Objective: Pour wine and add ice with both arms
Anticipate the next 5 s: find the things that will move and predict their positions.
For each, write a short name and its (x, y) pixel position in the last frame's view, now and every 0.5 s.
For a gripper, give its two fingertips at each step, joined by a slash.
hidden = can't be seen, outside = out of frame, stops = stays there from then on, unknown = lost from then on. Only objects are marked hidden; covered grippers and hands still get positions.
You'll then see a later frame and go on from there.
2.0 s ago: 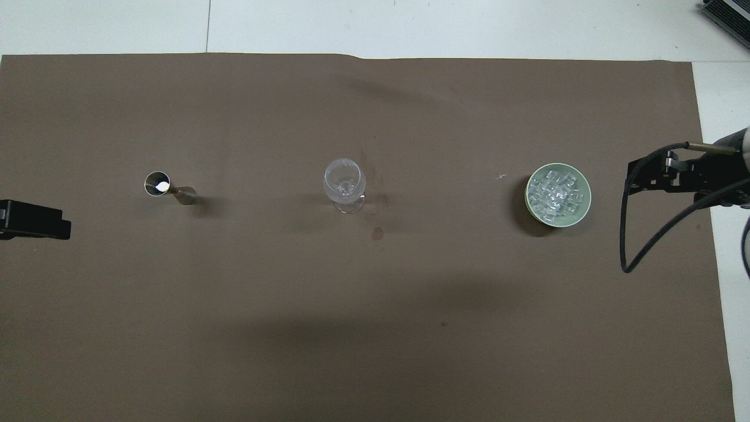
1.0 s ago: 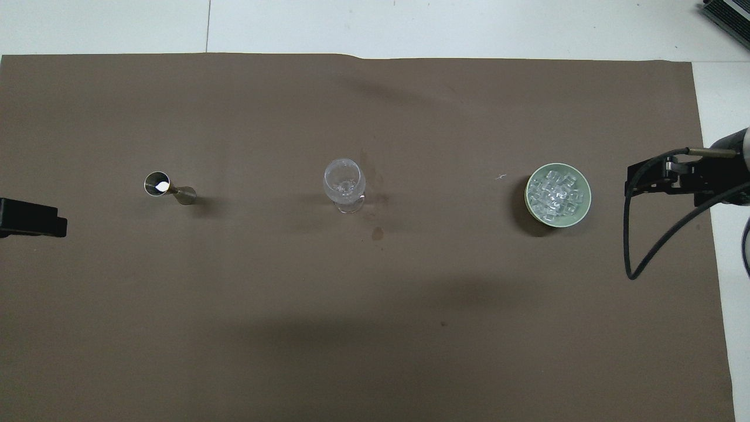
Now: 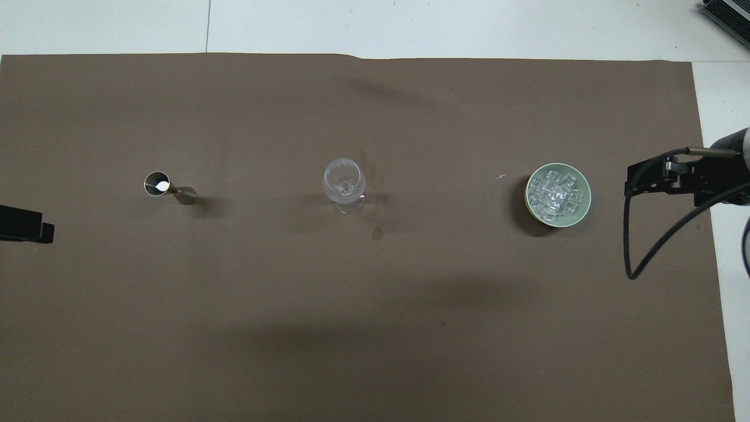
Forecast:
robot's left gripper: (44, 234)/outside (63, 227)/outside (74, 230)/(5, 237) (69, 235)/(10, 253) (72, 212)/(27, 249) (77, 185)/(47, 240) (80, 165)/(63, 221) (100, 162)/(87, 213) (112, 161)/(104, 206) (122, 155)/(118, 197) (126, 155)/(125, 199)

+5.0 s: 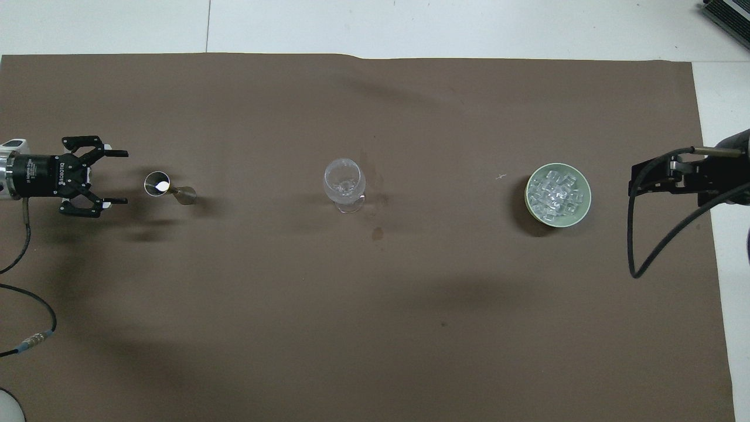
robot's left gripper: (125, 155)/(124, 198) (136, 164)/(136, 206) (148, 163)/(149, 206) (160, 166)/(159, 208) (167, 164)/(167, 206) (173, 167)/(172, 209) (173, 166)/(173, 208) (175, 168)/(175, 205) (176, 172)/(176, 202) stops

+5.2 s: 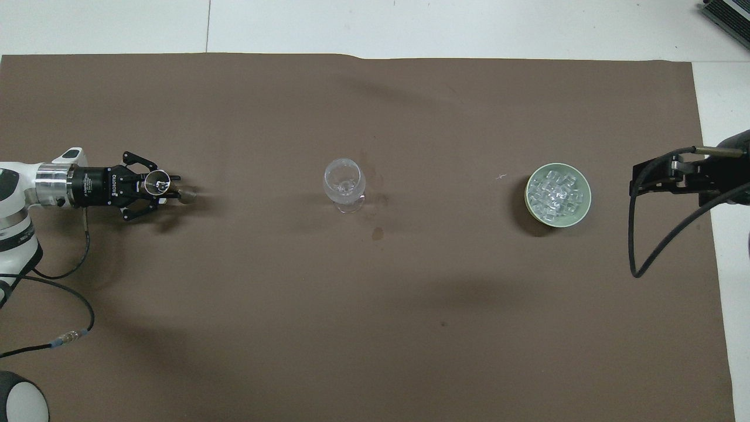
metal jigger: (169, 188) (170, 186) (169, 186) (166, 183) (162, 177) (170, 167) (193, 160) (234, 152) (262, 155) (279, 155) (286, 159)
robot's left gripper: (178, 178)/(178, 195) (179, 182)/(179, 191) (179, 182)/(179, 191) (177, 180)/(177, 190) (173, 174)/(172, 184) (182, 165)/(181, 176) (211, 154)/(209, 165) (246, 150)/(244, 162) (270, 154)/(270, 166) (291, 158)/(291, 169) (292, 163)/(293, 174)

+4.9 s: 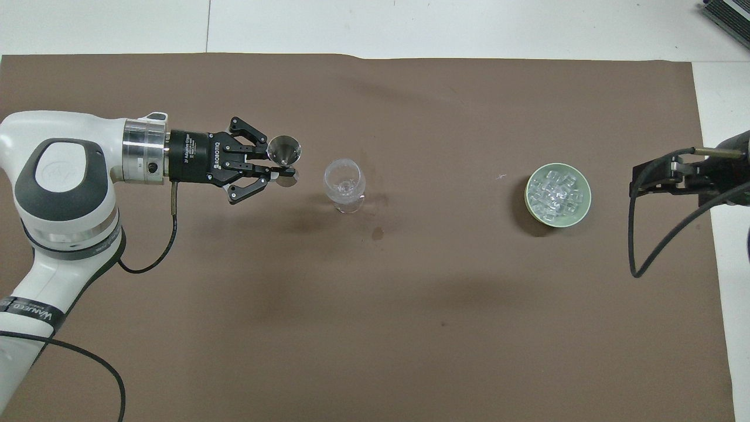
metal jigger: (285, 158) (290, 163) (296, 164) (302, 167) (311, 166) (315, 164) (318, 165) (320, 169) (321, 173) stops
robot's left gripper: (291, 162)/(292, 173) (298, 165)/(299, 175) (301, 170)/(302, 181) (303, 167)/(304, 178) (304, 166)/(305, 176) (303, 166)/(304, 177) (306, 166)/(307, 177) (308, 169)/(309, 180) (306, 171)/(306, 182) (304, 175)/(304, 186) (302, 177)/(303, 188)

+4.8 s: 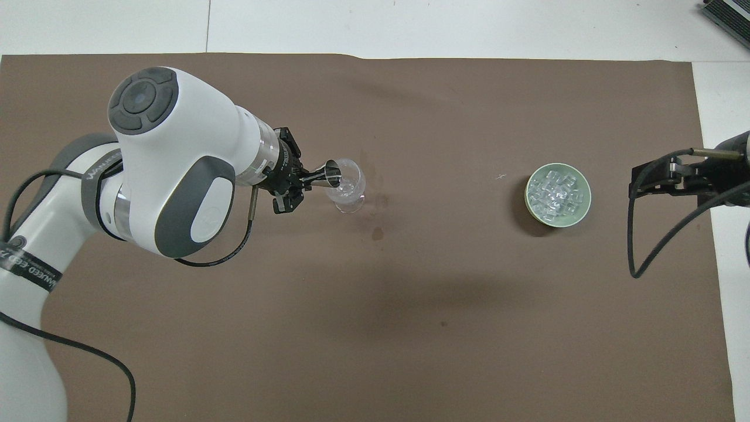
robot's left gripper: (304, 176)/(305, 186) (300, 178)/(300, 188) (302, 179)/(302, 190) (307, 180)/(307, 190) (303, 175)/(304, 186) (302, 169)/(303, 180) (301, 169)/(301, 180) (303, 167)/(303, 178) (300, 163)/(300, 175) stops

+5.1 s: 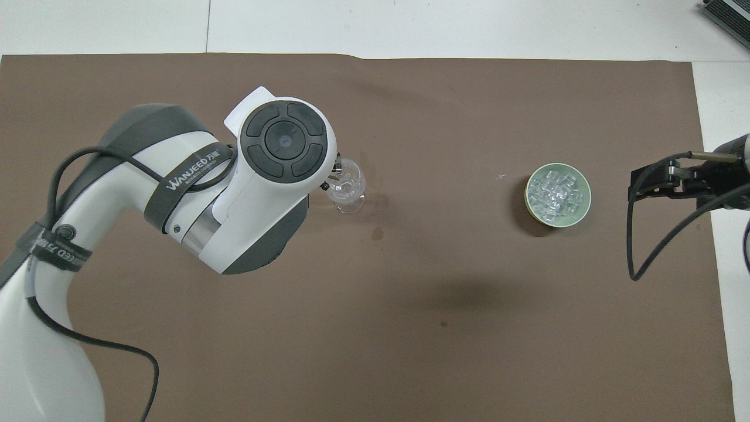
metal jigger: (323, 170) (323, 170) (325, 170) (327, 171) (327, 171) (328, 171) (328, 171) (333, 169) (324, 169) (290, 167) (241, 166)
robot's left gripper: (300, 160)/(300, 171) (299, 158)/(299, 169) (300, 156)/(299, 168) (301, 156)/(301, 168) (298, 153)/(297, 165) (297, 153)/(297, 164) (299, 153)/(298, 165) (313, 160)/(312, 171) (307, 162)/(306, 174) (277, 161)/(274, 173) (235, 158)/(231, 170)
robot's right gripper: (696, 205)/(631, 195) (697, 203)/(632, 193) (697, 202)/(632, 192) (697, 202)/(632, 192) (696, 202)/(632, 193) (696, 197)/(632, 188) (696, 197)/(632, 187) (695, 198)/(631, 188) (695, 198)/(631, 188) (692, 193)/(629, 185) (668, 189)/(611, 184)

